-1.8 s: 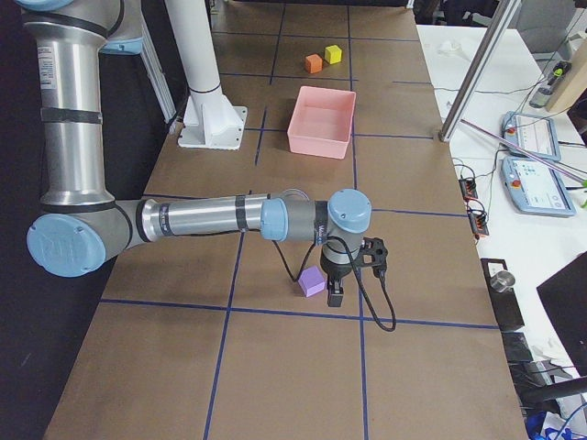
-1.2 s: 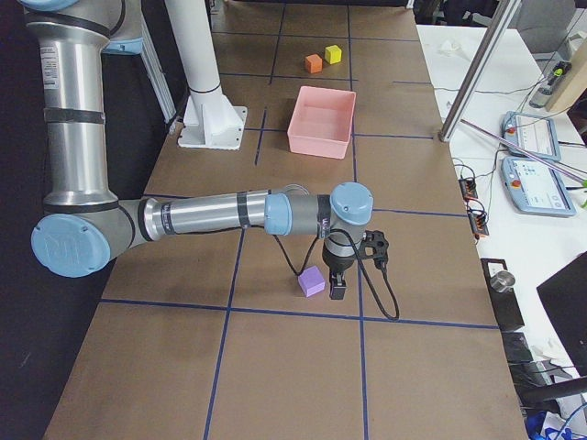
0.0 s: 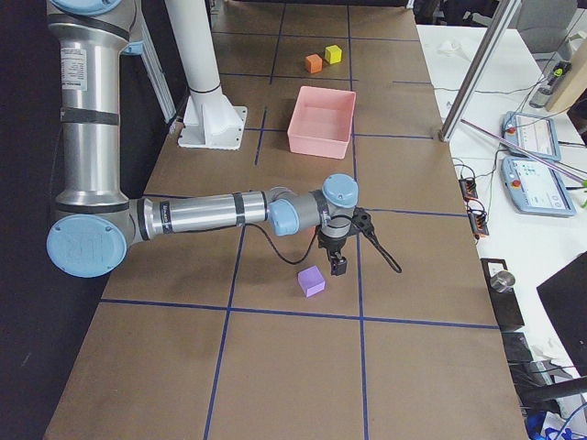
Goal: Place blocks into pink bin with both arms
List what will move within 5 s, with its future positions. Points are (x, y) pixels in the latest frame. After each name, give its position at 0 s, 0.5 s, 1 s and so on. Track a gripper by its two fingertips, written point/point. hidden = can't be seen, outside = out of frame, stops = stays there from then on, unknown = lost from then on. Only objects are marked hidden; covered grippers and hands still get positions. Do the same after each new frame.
purple block: (311, 280) (311, 280) (311, 280) (313, 278) (315, 257) (317, 201) (320, 145) (321, 127) stops
robot's left gripper: outside outside outside outside outside outside outside outside outside (342, 8)/(340, 15) (335, 25)/(339, 32)
robot's right gripper: (322, 248)/(334, 273) (315, 261)/(327, 285) (308, 267)/(320, 291) (305, 271)/(316, 291) (313, 259)/(321, 274) (327, 199)/(332, 213) (324, 135)/(323, 146) (316, 110)/(313, 120) (315, 105)/(310, 119) (329, 110)/(328, 125) (349, 125)/(352, 142)

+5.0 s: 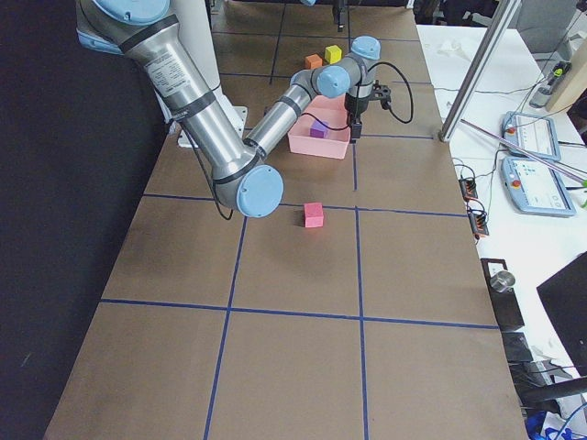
yellow block: (333, 54) (333, 54) (332, 53) (331, 53) (332, 53) (341, 52) (349, 51) (343, 75) (336, 98) (333, 107) (331, 107)
robot's left gripper: (335, 25)/(339, 32) (329, 40)/(335, 48) (326, 46)/(332, 54) (326, 49)/(331, 58) (326, 50)/(331, 58) (332, 52)/(335, 56) (348, 51)/(350, 54) (345, 59)/(347, 63) (330, 79)/(331, 87) stops
robot's right gripper: (349, 125)/(352, 142) (361, 144)/(369, 162) (362, 147)/(371, 166) (362, 147)/(371, 166) (362, 148)/(371, 166) (361, 150)/(370, 169) (351, 165)/(362, 184) (333, 187)/(345, 207) (327, 200)/(337, 221) (323, 189)/(328, 210) (317, 194)/(321, 214)

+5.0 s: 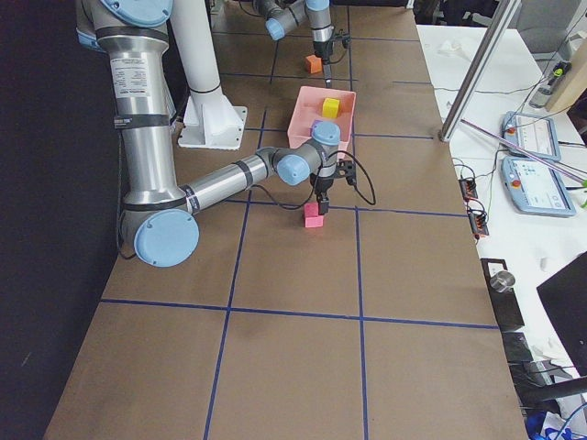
pink-red block: (314, 214) (315, 213) (316, 212) (325, 176) (330, 149) (324, 143) (317, 137) stops
robot's left gripper: (328, 79)/(329, 88) (328, 79)/(329, 88) (328, 79)/(329, 88) (329, 73)/(327, 83) (333, 59)/(327, 69) (331, 47)/(324, 56) (325, 44)/(320, 53) (320, 45)/(323, 54) (316, 48)/(321, 57) (311, 54)/(316, 64) (308, 58)/(312, 68)
robot's right gripper: (317, 194)/(321, 214) (311, 206)/(315, 224) (311, 205)/(314, 217) (321, 174)/(323, 186) (330, 134)/(330, 145) (318, 115)/(314, 125) (307, 115)/(301, 129) (306, 116)/(302, 130) stops

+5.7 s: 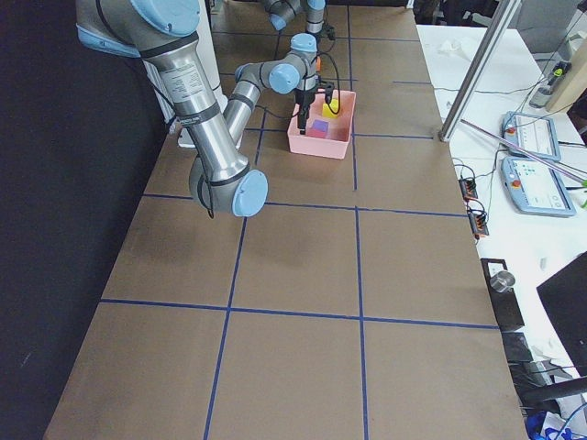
orange block: (314, 63) hidden hidden hidden hidden hidden hidden (331, 118) stops
robot's left gripper: (309, 61)/(311, 68) (319, 65)/(321, 70) (327, 69)/(329, 74) (328, 84)/(329, 90) (327, 89)/(328, 98) (326, 78)/(326, 89) (341, 42)/(336, 52) (353, 6)/(346, 15) outside outside outside
robot's right gripper: (306, 118)/(303, 133) (314, 120)/(313, 136) (321, 136)/(324, 153) (323, 143)/(328, 160) (323, 143)/(328, 160) (323, 148)/(328, 167) (319, 180)/(329, 201) (306, 241)/(319, 269) (298, 274)/(305, 308) (302, 278)/(307, 312) (301, 279)/(307, 312)

